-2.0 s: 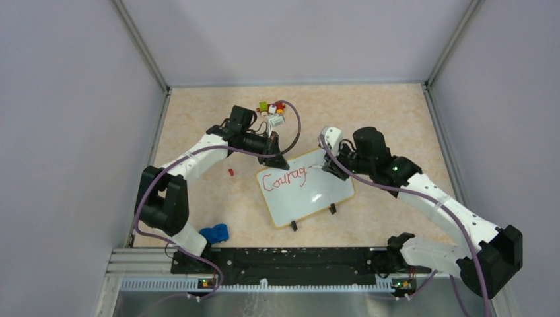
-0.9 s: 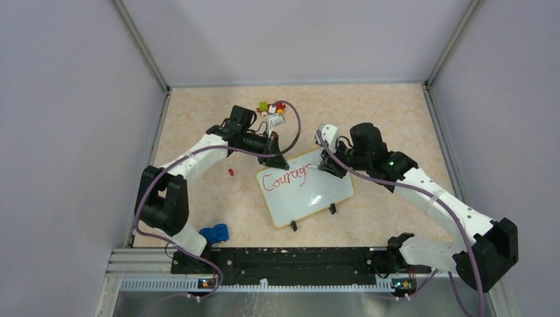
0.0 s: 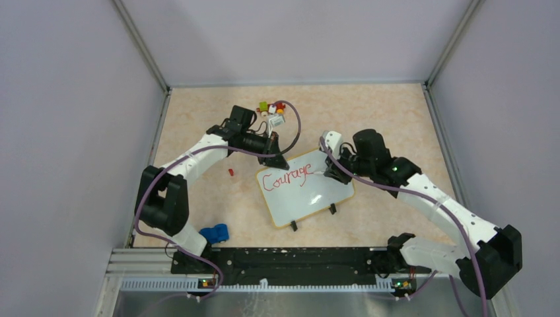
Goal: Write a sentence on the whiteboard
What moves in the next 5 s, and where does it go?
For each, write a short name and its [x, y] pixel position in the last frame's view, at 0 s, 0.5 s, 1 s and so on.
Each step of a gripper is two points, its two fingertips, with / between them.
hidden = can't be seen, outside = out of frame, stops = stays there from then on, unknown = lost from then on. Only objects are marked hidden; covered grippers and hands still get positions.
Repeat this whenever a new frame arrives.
white marker with red tip: [325, 174] [330, 172] [334, 166] [331, 169] [332, 167] [338, 164] [335, 162] [333, 161] [336, 165] [339, 169] [342, 165]
robot's right gripper: [326, 171]/[327, 170] [330, 169]/[331, 168] [335, 164]/[335, 163] [331, 167]/[332, 165] [333, 165]/[334, 164] [339, 162]/[340, 160] [334, 158]/[335, 157] [333, 159]/[334, 157] [336, 169]/[337, 168] [341, 167]/[342, 165] [343, 162]/[344, 161]

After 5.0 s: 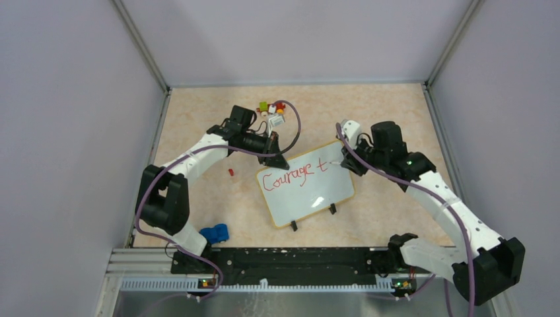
white marker with red tip: [342, 165] [341, 166] [343, 167] [339, 165] [331, 173] [327, 178] stops
robot's left gripper: [289, 168]/[290, 168] [289, 168]/[290, 168] [289, 168]/[290, 168] [290, 168]/[290, 168] [277, 151]/[281, 155] [289, 168]/[291, 169] [304, 195]/[305, 196] [294, 182]/[295, 182] [295, 175]/[296, 175] [303, 194]/[303, 194] [297, 174]/[297, 174]
robot's right gripper: [343, 162]/[344, 161] [341, 164]/[342, 163] [346, 163]/[347, 162] [340, 164]/[341, 163] [333, 170]/[334, 169] [328, 176]/[328, 175] stops

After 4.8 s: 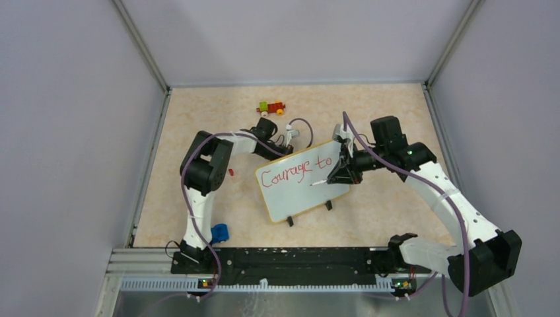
yellow-framed whiteboard: [302, 180] [298, 176] [290, 160] [290, 160] [290, 160] [290, 160] [292, 156] [294, 154] [293, 153] stops
white marker with red tip: [326, 181] [326, 180] [326, 180] [326, 179] [327, 175] [332, 167] [333, 166] [332, 165] [314, 169] [299, 171] [298, 173]
robot's left gripper: [297, 177]/[297, 177] [296, 172]/[296, 172] [285, 158]/[286, 158] [255, 104]/[263, 107] [256, 183]/[256, 190] [267, 204]/[267, 206] [276, 203]/[276, 205] [291, 190]/[292, 202] [268, 140]/[277, 149] [272, 147]/[277, 151] [261, 117]/[270, 124]
robot's right gripper: [328, 179]/[328, 178] [327, 177]/[328, 176] [327, 177]/[328, 176] [327, 177]/[328, 176] [330, 171]/[330, 170] [335, 165]/[336, 164] [335, 164]/[336, 163] [334, 163]/[334, 162] [311, 170]/[312, 168] [298, 171]/[298, 170] [298, 171]/[299, 169]

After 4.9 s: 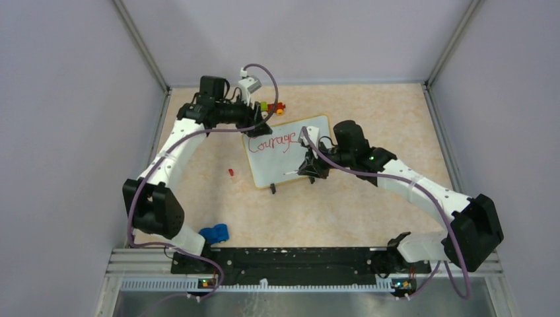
white marker with red tip: [297, 173] [298, 173] [298, 174] [294, 179] [289, 180] [286, 177] [284, 174] [283, 174] [281, 179] stops
robot's left gripper: [264, 124]/[272, 131] [265, 132]/[270, 136] [269, 143]/[271, 144] [272, 146]/[274, 147] [275, 147]/[276, 148] stops
robot's right gripper: [298, 171]/[298, 169] [298, 171]/[299, 169] [298, 173]/[299, 171] [294, 180]/[294, 178] [288, 180]/[288, 178] [280, 182]/[280, 181] [278, 173]/[279, 172] [277, 173]/[278, 171] [277, 179]/[278, 177] stops

